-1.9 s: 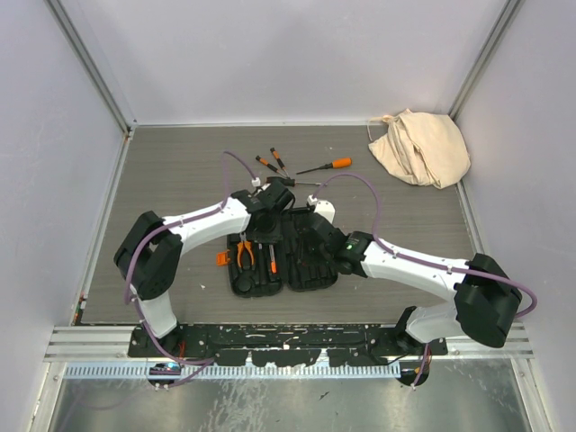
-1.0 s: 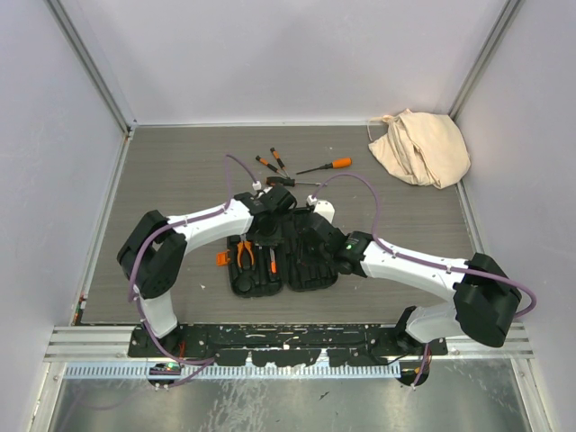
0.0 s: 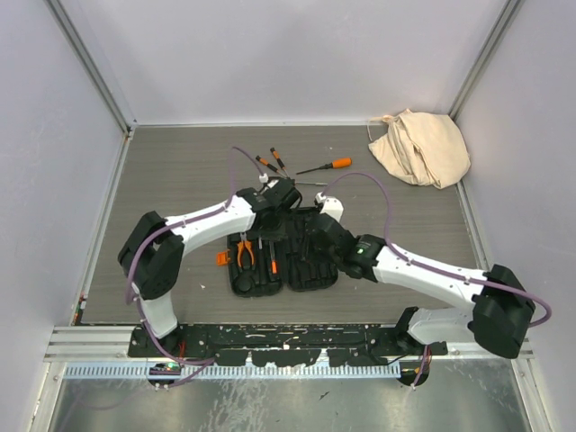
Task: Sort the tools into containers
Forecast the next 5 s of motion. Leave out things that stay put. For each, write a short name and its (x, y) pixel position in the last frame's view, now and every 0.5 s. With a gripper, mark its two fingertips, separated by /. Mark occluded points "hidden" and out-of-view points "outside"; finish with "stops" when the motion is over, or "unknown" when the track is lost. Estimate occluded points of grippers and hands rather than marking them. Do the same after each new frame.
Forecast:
robot's left gripper: (276, 239)/(278, 239) (259, 210)/(264, 210) (250, 222)/(253, 222) (271, 234)/(272, 234) (272, 237)/(273, 237) (272, 238)/(273, 238) (272, 238)/(273, 238) (279, 217)/(281, 217) (268, 246)/(270, 246) (271, 249)/(273, 249) (271, 249)/(274, 249)
robot's right gripper: (299, 249)/(306, 249) (324, 230)/(335, 231) (321, 236)/(333, 238) (322, 245)/(333, 246) stops

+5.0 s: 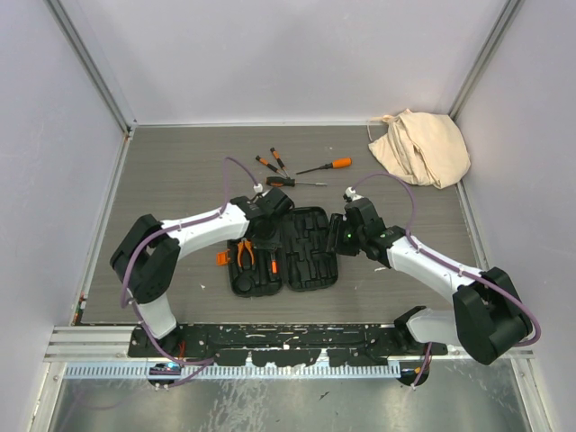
robot's left gripper: (272, 249)/(274, 249) (271, 249)/(272, 249) (271, 249)/(272, 249) (277, 241)/(279, 241) (276, 246)/(278, 246) (273, 247)/(274, 247) (274, 248)/(275, 248) (274, 249)/(274, 249) (274, 248)/(275, 248) (283, 227)/(286, 228) (237, 221)/(244, 220)

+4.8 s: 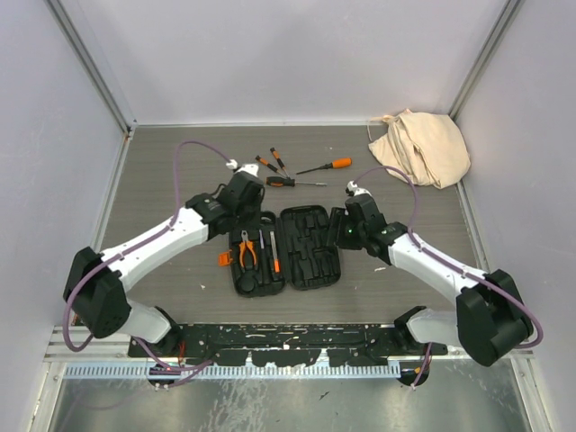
black tool case: (284, 250) (284, 250) (284, 250) (280, 251) (268, 252) stops
robot's left gripper: (256, 221)/(260, 221) (212, 218)/(219, 217) (208, 225)/(217, 223) (203, 225)/(217, 223) (200, 224)/(215, 221) (191, 225)/(207, 222) (178, 229)/(195, 228) stops
robot's right gripper: (323, 239)/(339, 241) (308, 246)/(324, 247) (308, 231)/(326, 229) (316, 236)/(338, 236) (297, 246)/(316, 244) (304, 208)/(326, 203) (296, 177)/(317, 183) (304, 164)/(317, 180) (303, 177)/(313, 191) (302, 180)/(308, 188) (304, 182)/(306, 184)

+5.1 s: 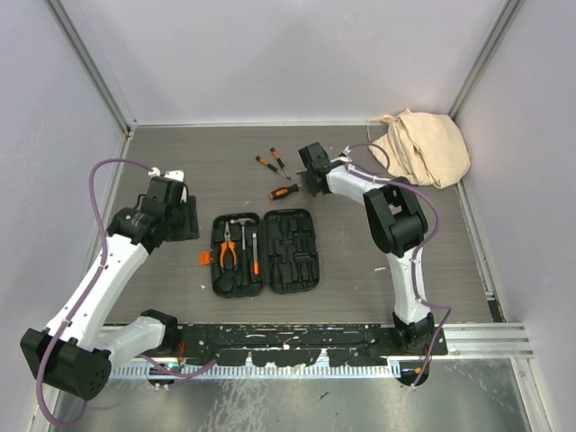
black-handled screwdriver: (293, 188) (308, 201) (308, 202) (308, 202) (308, 201) (309, 201) (321, 198) (340, 191) (315, 212) (289, 244) (281, 258)
robot's right gripper: (307, 184)/(308, 185) (332, 194)/(333, 195) (327, 188)/(334, 196) (318, 190)/(324, 200) (317, 196)/(323, 204) (318, 198)/(319, 200) (337, 199)/(338, 201) (354, 177)/(355, 179) (313, 198)/(314, 199) (286, 231)/(287, 231) (279, 243)/(281, 243)

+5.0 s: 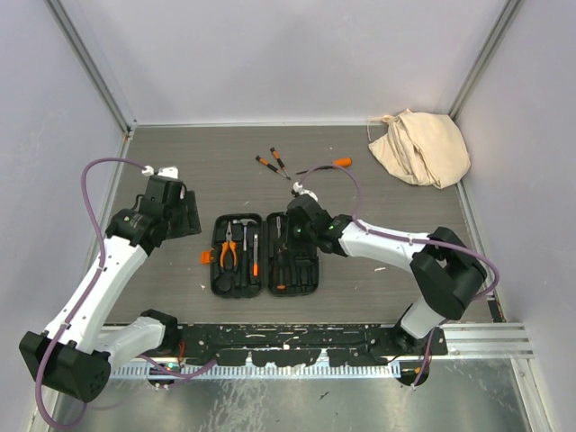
robot's left gripper: (172, 228)/(195, 224) (173, 229)/(196, 225) (178, 229)/(201, 226) (220, 223)/(239, 222) (263, 218)/(277, 219) (270, 226)/(278, 226) stops
robot's right gripper: (279, 244)/(281, 244) (275, 251)/(278, 251) (276, 249)/(284, 250) (289, 250)/(298, 251) (284, 258)/(290, 259) (286, 259)/(294, 261) (280, 267)/(287, 268) (273, 271)/(281, 272) stops

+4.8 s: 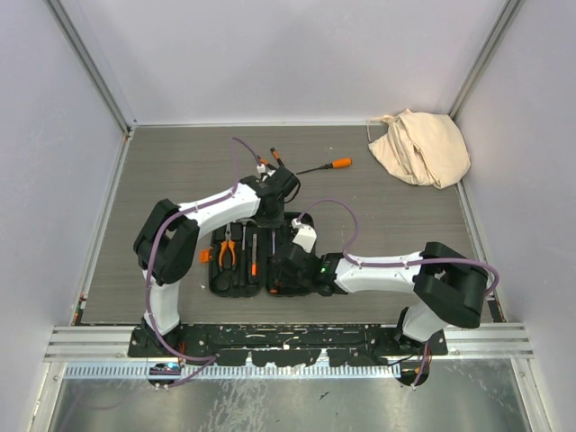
robot's left gripper: (273, 228)/(274, 228) (273, 229)/(274, 229) (272, 233)/(273, 233) (273, 234)/(273, 234) (273, 234)/(274, 234) (274, 232)/(275, 232) (279, 228)/(280, 227) (276, 215)/(286, 215) (229, 207)/(245, 206) (197, 220)/(215, 221) (187, 231)/(206, 232)
robot's right gripper: (274, 275)/(280, 275) (274, 274)/(280, 275) (273, 274)/(279, 275) (273, 274)/(279, 275) (271, 274)/(278, 275) (267, 273)/(273, 274) (271, 271)/(277, 272) (282, 271)/(291, 272) (311, 230)/(323, 232) (324, 189)/(339, 192) (328, 157)/(344, 161)

